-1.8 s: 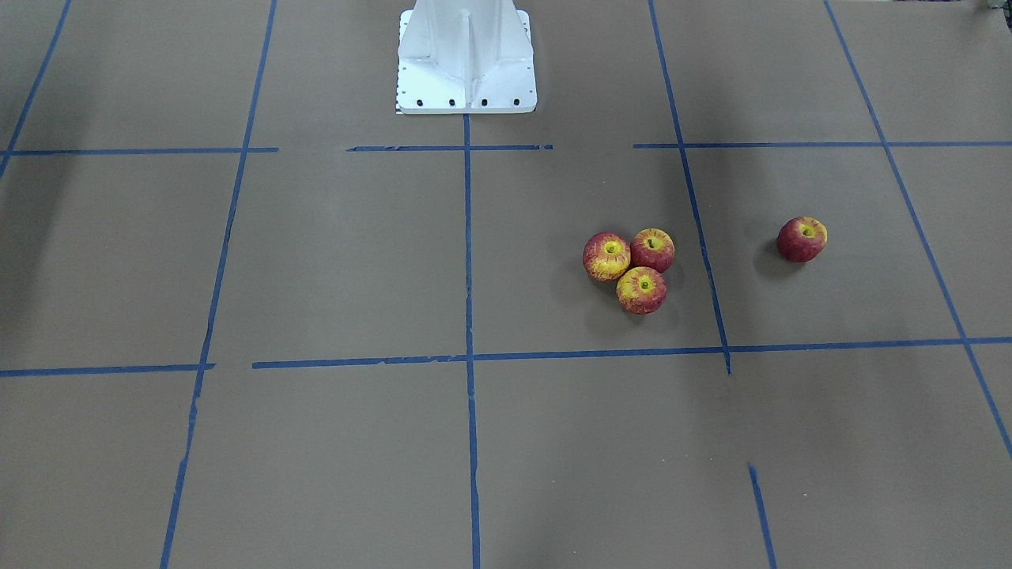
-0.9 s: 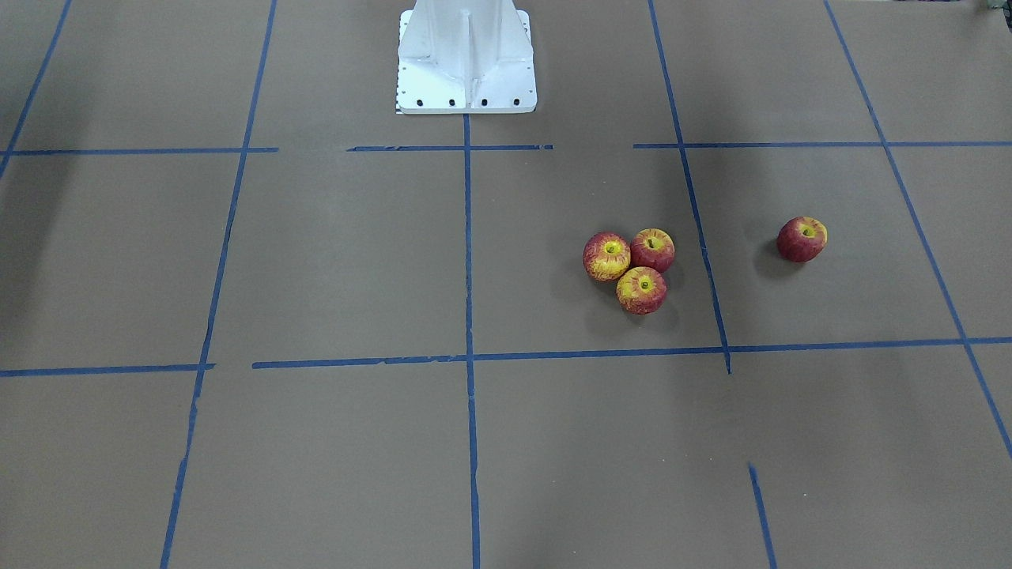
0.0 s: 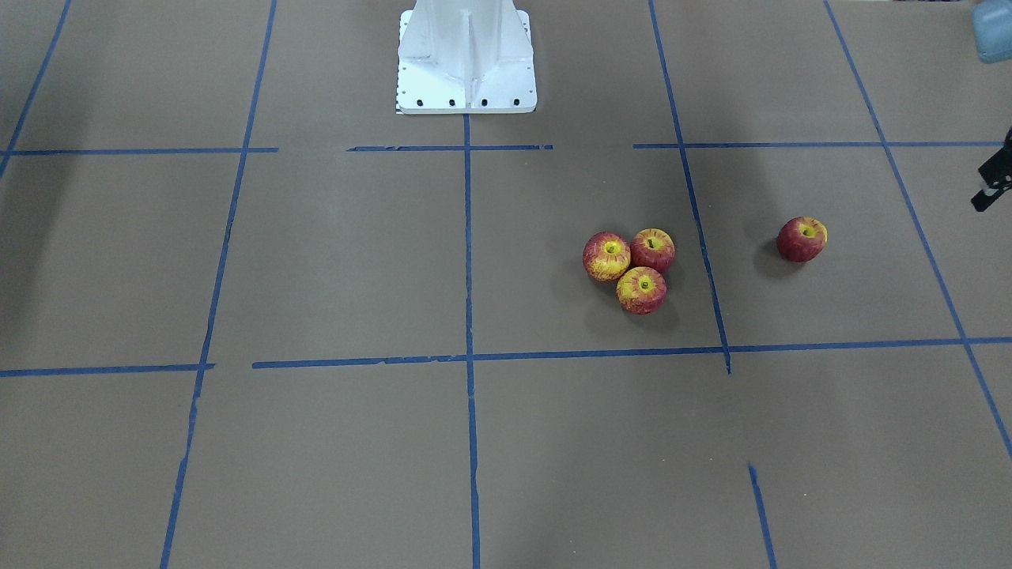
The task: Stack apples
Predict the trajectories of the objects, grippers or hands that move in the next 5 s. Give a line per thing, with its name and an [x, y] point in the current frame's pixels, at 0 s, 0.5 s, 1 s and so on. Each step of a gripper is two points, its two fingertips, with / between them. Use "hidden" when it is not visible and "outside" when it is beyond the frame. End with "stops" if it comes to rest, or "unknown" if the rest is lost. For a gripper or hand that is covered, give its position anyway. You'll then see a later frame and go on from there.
red apple: [802, 239] [802, 239] [802, 239] [802, 239] [803, 239] [805, 239] [802, 237] [770, 238] [729, 239] [689, 240] [672, 242]
robot's left gripper: outside/[978, 207] [913, 237]/[859, 237] [854, 239]/[804, 244] [838, 239]/[789, 245] [832, 238]/[783, 245] [824, 237]/[778, 243] [815, 240]/[778, 244] [799, 233]/[761, 234] [760, 239]/[721, 243] [705, 239]/[665, 246] [670, 235]/[631, 242]

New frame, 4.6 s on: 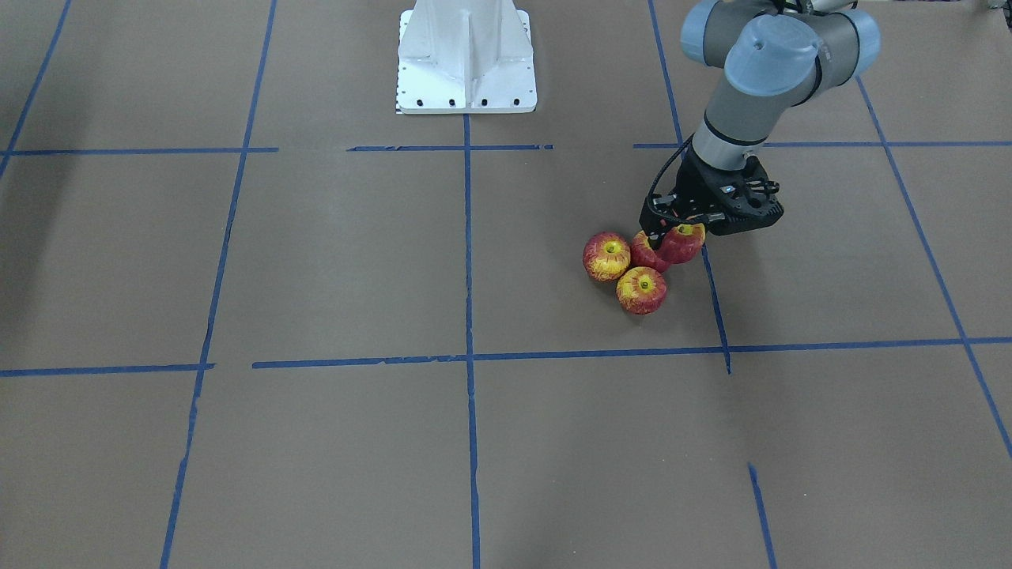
red apple: [680, 240] [670, 243] [660, 245] [653, 247] stops
robot's left gripper: [695, 238]/[655, 245] [669, 236]/[630, 243] [668, 238]/[628, 245] [664, 244]/[625, 251] [663, 245]/[624, 252] [670, 240]/[618, 249] [678, 241]/[626, 251] [723, 250]/[669, 259] [848, 256]/[786, 258] outside/[946, 217] outside

